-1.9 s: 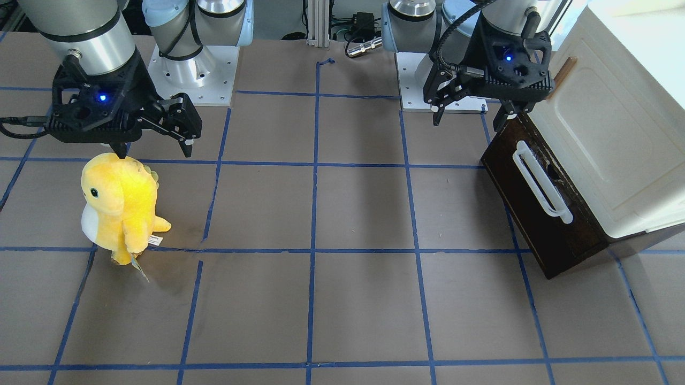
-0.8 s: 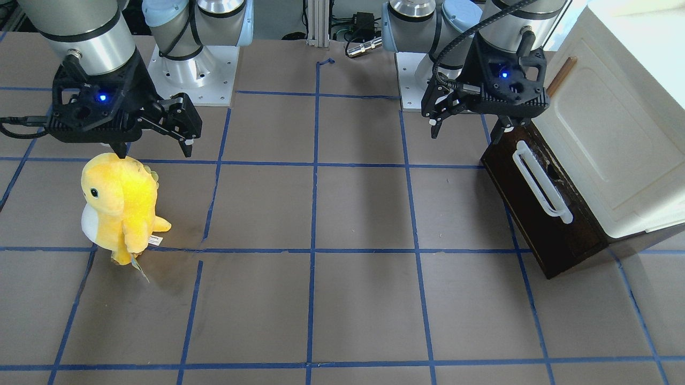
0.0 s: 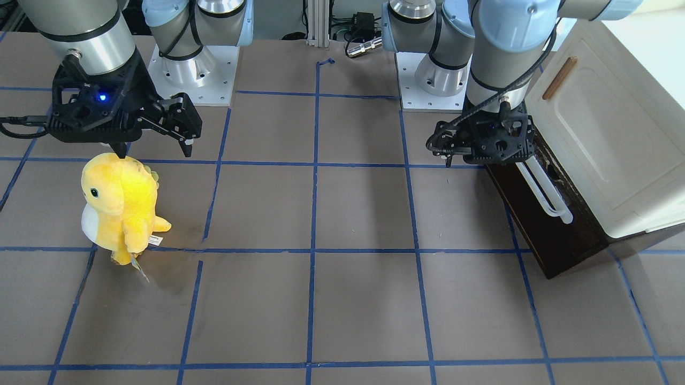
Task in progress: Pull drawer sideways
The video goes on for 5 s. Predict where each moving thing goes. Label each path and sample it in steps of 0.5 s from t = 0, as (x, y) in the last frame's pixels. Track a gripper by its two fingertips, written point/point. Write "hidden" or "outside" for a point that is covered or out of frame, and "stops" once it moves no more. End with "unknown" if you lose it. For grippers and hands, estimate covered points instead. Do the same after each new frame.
robot's left gripper: (498, 161)/(448, 163) (508, 177)/(464, 185) (519, 179)/(477, 191) (527, 176)/(487, 189) (534, 176)/(496, 188) (543, 178)/(507, 190) (552, 180)/(517, 191) (551, 183)/(521, 192) (549, 185)/(522, 193) stops

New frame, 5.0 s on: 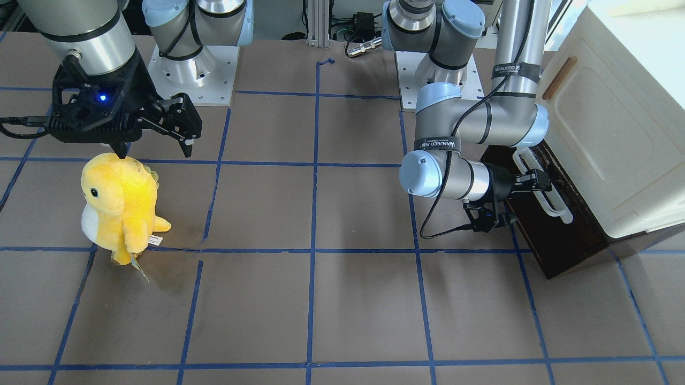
dark brown drawer with white handle: (582, 184) (582, 184) (582, 184) (582, 184) (582, 184) (582, 184) (581, 185) (577, 186) (569, 189) (554, 190) (547, 191)
robot's left gripper: (550, 186)/(527, 193) (555, 184)/(531, 191) (555, 185)/(531, 192) (553, 186)/(533, 192) (551, 187)/(535, 191) (549, 187)/(537, 191) (548, 189)/(538, 192) (542, 192)/(532, 194) (534, 194)/(524, 197) (518, 195)/(508, 198) (510, 198)/(500, 200)

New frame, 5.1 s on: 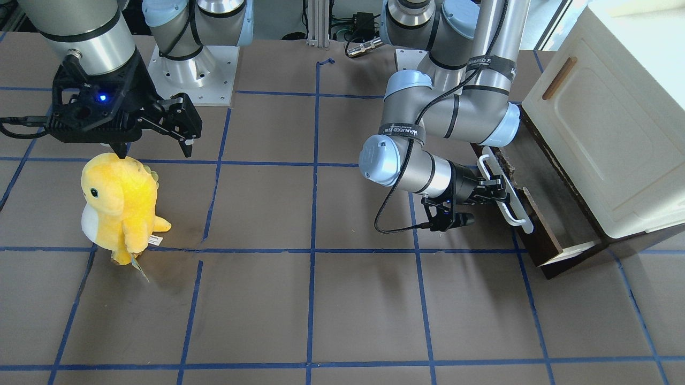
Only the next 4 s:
robot's left gripper: (509, 198)/(499, 200) (503, 199)/(494, 201) (501, 198)/(489, 201) (502, 197)/(477, 202) (446, 203)/(416, 204) (413, 177)/(379, 175) (462, 138)/(412, 137) (501, 120)/(449, 119) (502, 120)/(450, 118)

